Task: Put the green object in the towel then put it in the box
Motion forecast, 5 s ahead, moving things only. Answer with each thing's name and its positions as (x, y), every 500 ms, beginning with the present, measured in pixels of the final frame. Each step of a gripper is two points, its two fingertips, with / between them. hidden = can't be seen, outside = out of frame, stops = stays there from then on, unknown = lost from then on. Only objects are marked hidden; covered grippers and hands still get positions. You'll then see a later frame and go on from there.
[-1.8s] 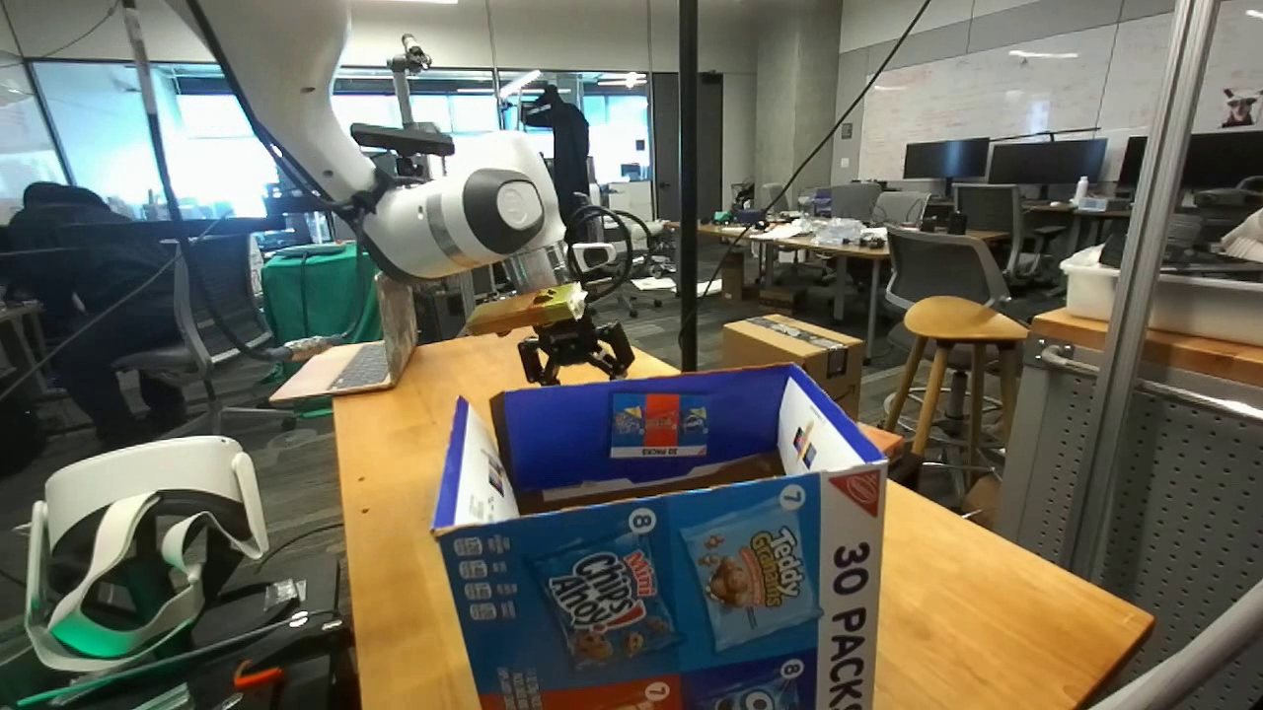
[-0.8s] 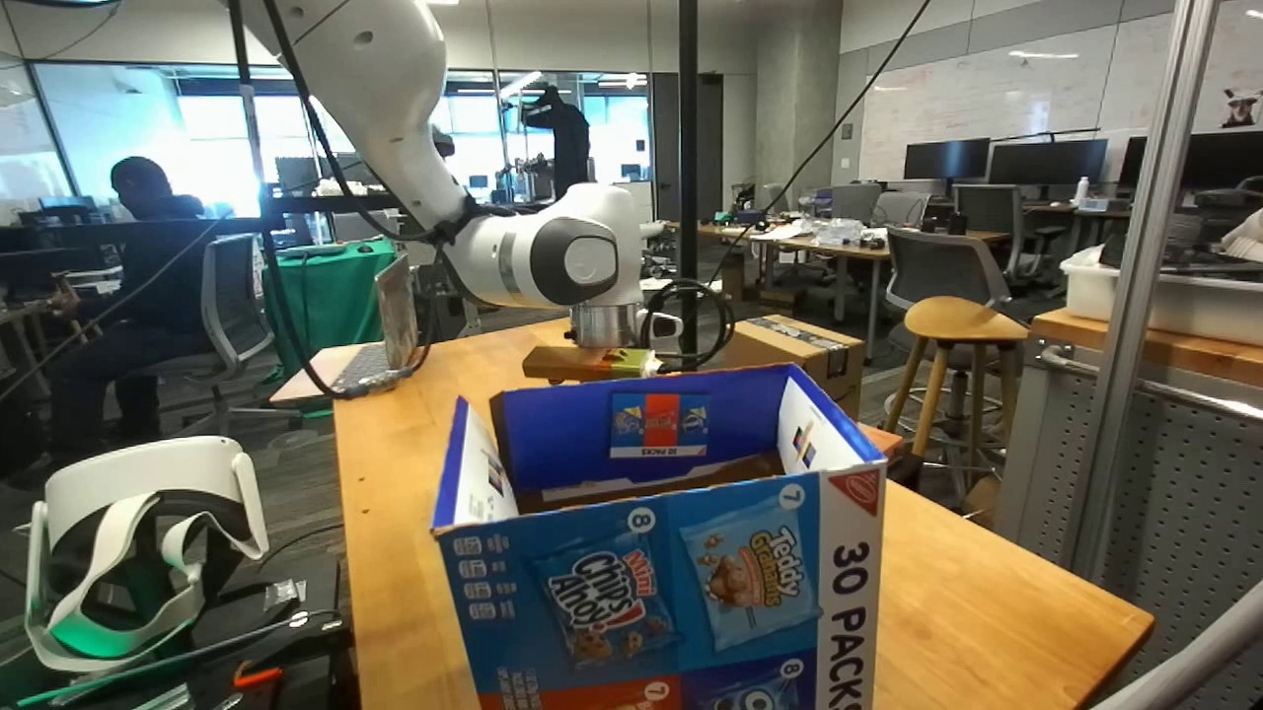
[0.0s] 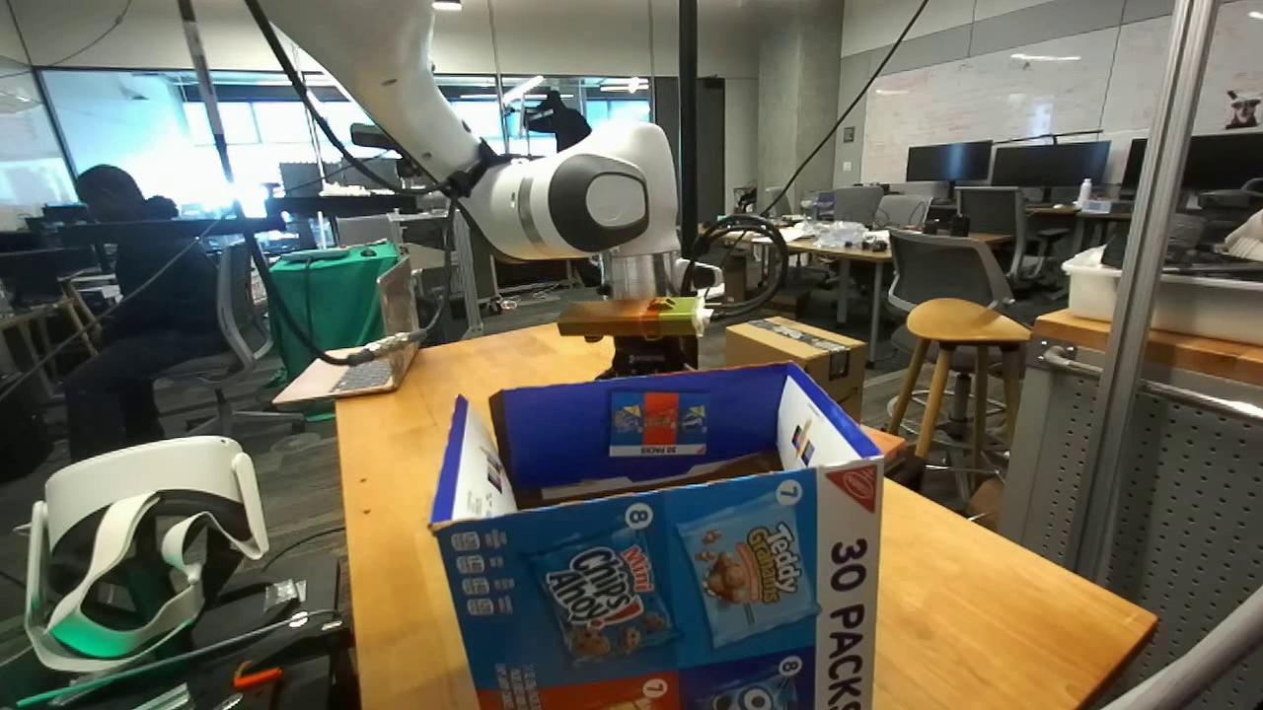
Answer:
gripper: (661, 453)/(654, 453) (642, 445)/(636, 445) (616, 448)/(610, 448) (591, 458)/(585, 458) (587, 488)/(581, 488) (603, 482)/(594, 481) (660, 419)/(609, 416) (687, 360)/(612, 359) (649, 412)/(579, 409) (663, 458)/(593, 464) (695, 452)/(626, 468)

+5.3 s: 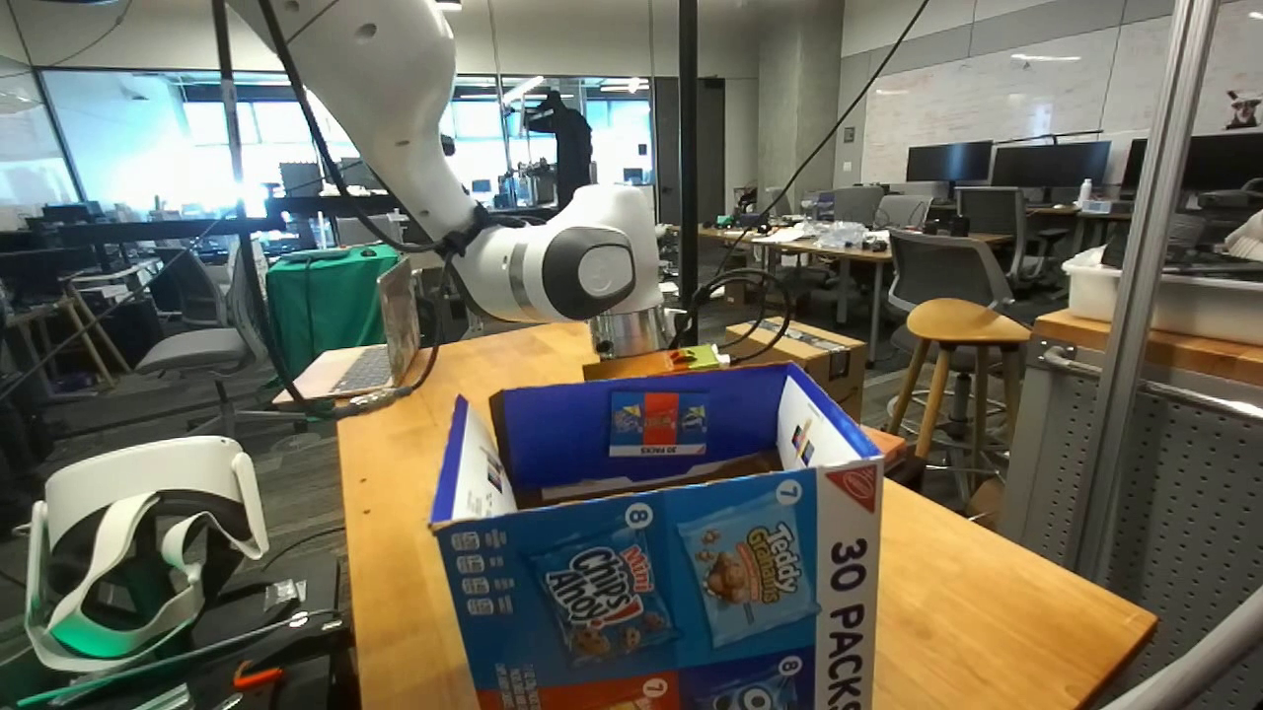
white towel: hidden hidden hidden hidden hidden hidden hidden (693, 221) (687, 256) (675, 323) (664, 390)
gripper: (684, 474)/(615, 487) (683, 494)/(615, 504) (676, 509)/(629, 513) (661, 516)/(638, 515) (662, 501)/(641, 500) (683, 431)/(660, 431) (693, 353)/(667, 355) (724, 273)/(691, 278) (713, 279)/(676, 286) (665, 405)/(631, 410) (670, 434)/(638, 440)

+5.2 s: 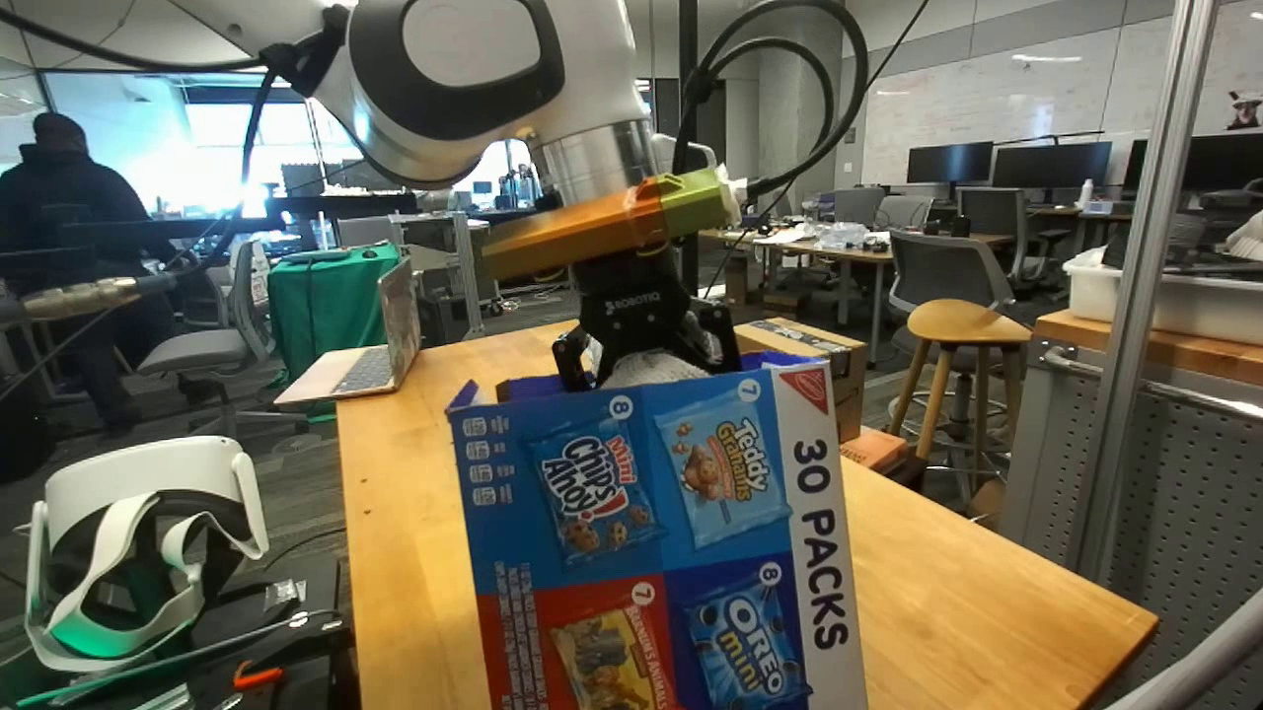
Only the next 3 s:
blue cardboard snack box: (657, 544) (680, 554) (692, 555) (679, 546) (666, 541) stops
white towel: (659, 416) (702, 422) (713, 442) hidden hidden hidden hidden
gripper: (686, 436)/(654, 442) (753, 424)/(720, 433) (732, 474)/(699, 482) (707, 496)/(676, 503) (669, 580)/(638, 585) (700, 554)/(639, 561) (802, 378)/(674, 413)

